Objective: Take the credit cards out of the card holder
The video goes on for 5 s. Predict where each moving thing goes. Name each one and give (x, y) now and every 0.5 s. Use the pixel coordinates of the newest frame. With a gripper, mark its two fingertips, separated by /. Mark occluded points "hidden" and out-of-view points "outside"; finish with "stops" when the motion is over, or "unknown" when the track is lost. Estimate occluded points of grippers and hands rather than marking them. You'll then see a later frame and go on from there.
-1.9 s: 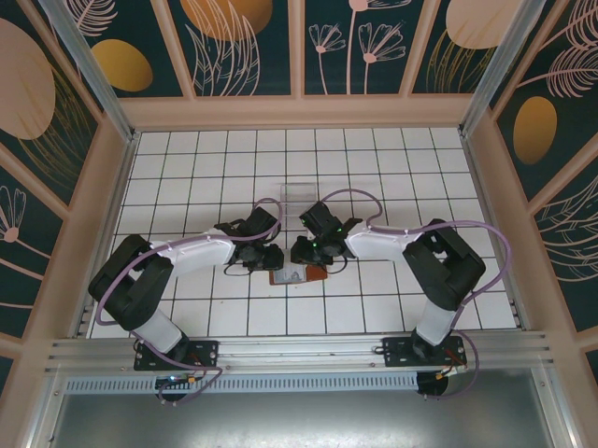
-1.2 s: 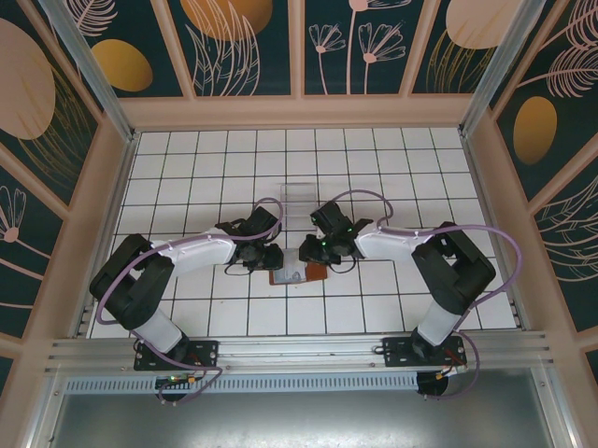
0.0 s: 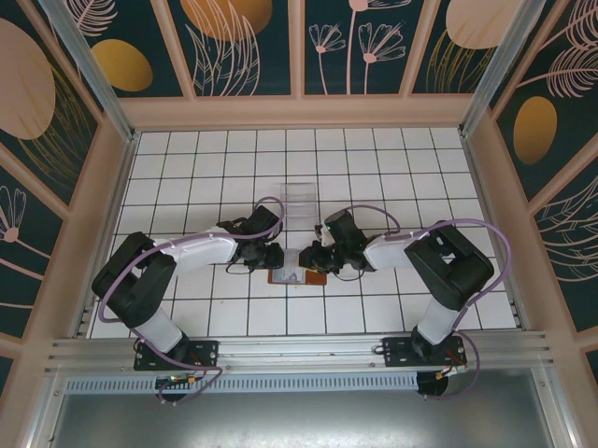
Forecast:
white patterned credit card: (295, 266) (298, 266) (300, 265) (305, 262) (311, 247) (312, 227) (307, 214) (303, 210) stops
robot's left gripper: (275, 255)/(282, 254) (275, 255)/(282, 255) (275, 255)/(282, 255) (274, 256)/(281, 256) (267, 254)/(276, 253) (263, 251)/(273, 250) (260, 254)/(269, 254) (258, 256)/(267, 255) (255, 259)/(264, 258) stops
robot's right gripper: (297, 265)/(301, 266) (301, 265)/(302, 265) (308, 263)/(309, 263) (312, 261)/(313, 261) (315, 248)/(315, 248) (315, 222)/(315, 222) (316, 213)/(316, 213) (304, 199)/(304, 199) (297, 197)/(297, 197) (297, 208)/(297, 207) (294, 214)/(294, 213)

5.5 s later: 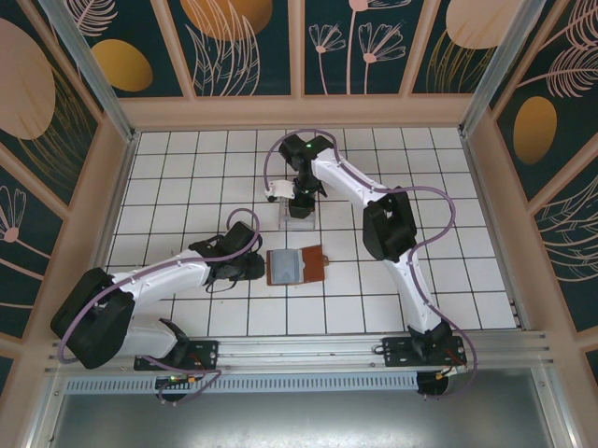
robot's left gripper: (254, 260)/(263, 259) (254, 260)/(263, 259) (254, 260)/(263, 259) (254, 260)/(263, 259) (254, 260)/(263, 259) (254, 260)/(263, 259) (256, 257)/(265, 256) (256, 249)/(265, 248) (246, 244)/(254, 242) (231, 239)/(239, 236) (232, 239)/(240, 236)
robot's right gripper: (294, 217)/(293, 212) (292, 218)/(292, 207) (293, 218)/(293, 207) (293, 209)/(292, 199) (294, 205)/(294, 195) (295, 208)/(295, 198) (292, 194)/(295, 184) (298, 214)/(305, 210) (289, 241)/(294, 241) (274, 259)/(282, 258) (259, 265)/(269, 264)

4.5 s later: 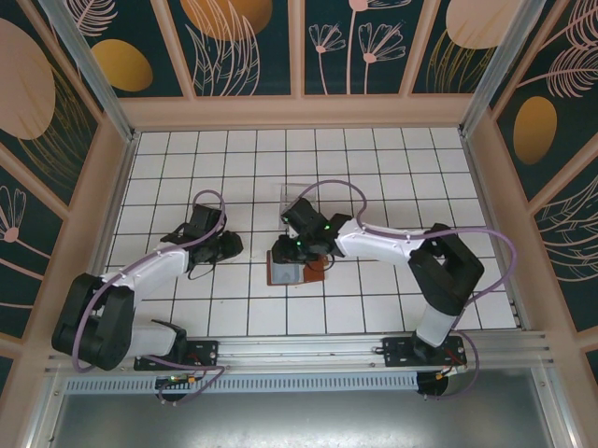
robot's left gripper: (231, 239)/(239, 236) (232, 239)/(240, 236) (233, 241)/(242, 238) (235, 238)/(243, 236) (236, 235)/(244, 233) (241, 237)/(249, 235) (257, 242)/(266, 240) (266, 247)/(274, 246) (273, 253)/(281, 252) stops
robot's right gripper: (274, 259)/(282, 259) (259, 265)/(269, 264) (264, 268)/(275, 267) (274, 267)/(286, 265) (285, 262)/(300, 260) (298, 261)/(312, 258) (311, 255)/(326, 253) (282, 248)/(291, 248) (292, 256)/(300, 256) (286, 257)/(293, 258) (283, 260)/(291, 261)

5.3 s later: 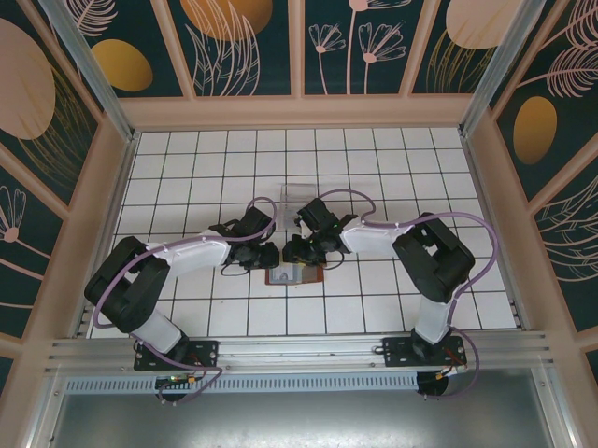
robot's right gripper: (283, 261)/(290, 262) (281, 261)/(288, 262) (279, 261)/(286, 263) (281, 262)/(289, 263) (285, 262)/(292, 263) (286, 260)/(293, 260) (291, 265)/(297, 266) (291, 265)/(295, 267) (290, 266)/(293, 267) (292, 267)/(293, 267) (298, 266)/(299, 266)

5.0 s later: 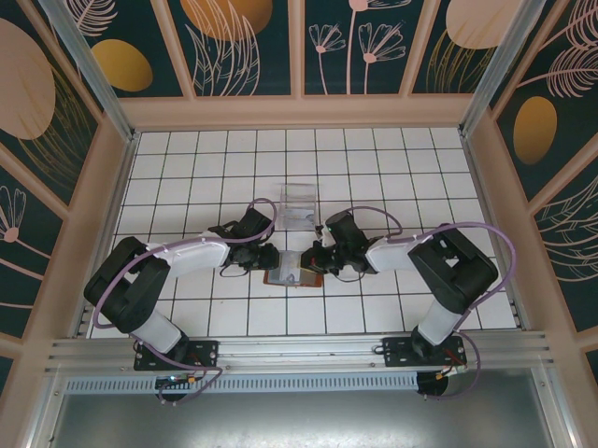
white patterned credit card: (291, 267) (298, 264) (306, 260) (309, 243) (311, 223) (300, 216) (297, 211) (299, 210) (300, 210) (298, 214) (296, 215)
robot's right gripper: (298, 266)/(299, 266) (304, 265)/(304, 265) (311, 259)/(312, 259) (313, 242)/(314, 242) (313, 217)/(313, 217) (306, 209)/(306, 208) (301, 209)/(301, 209) (295, 203)/(295, 203) (294, 203)/(294, 203) (296, 211)/(296, 211) (294, 214)/(294, 213)

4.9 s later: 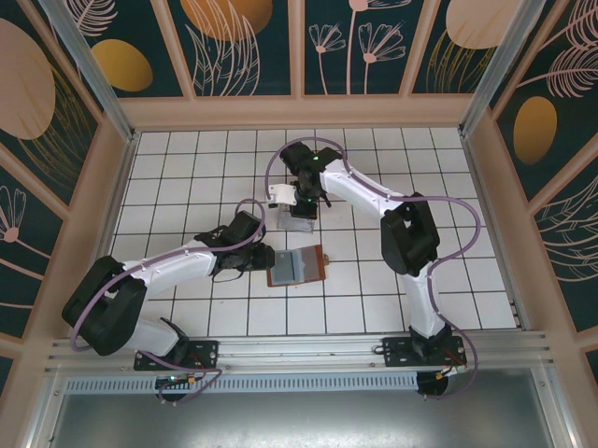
robot's left gripper: (264, 252)/(274, 251) (264, 252)/(274, 251) (264, 252)/(274, 252) (264, 252)/(274, 252) (265, 254)/(274, 253) (270, 252)/(279, 251) (268, 247)/(277, 247) (241, 235)/(251, 233) (243, 243)/(253, 241) stops
robot's right gripper: (293, 214)/(293, 214) (298, 211)/(298, 210) (300, 212)/(300, 212) (299, 212)/(299, 206) (297, 206)/(298, 199) (298, 205)/(301, 199) (297, 216)/(300, 214) (276, 243)/(282, 242) (266, 266)/(275, 266) stops

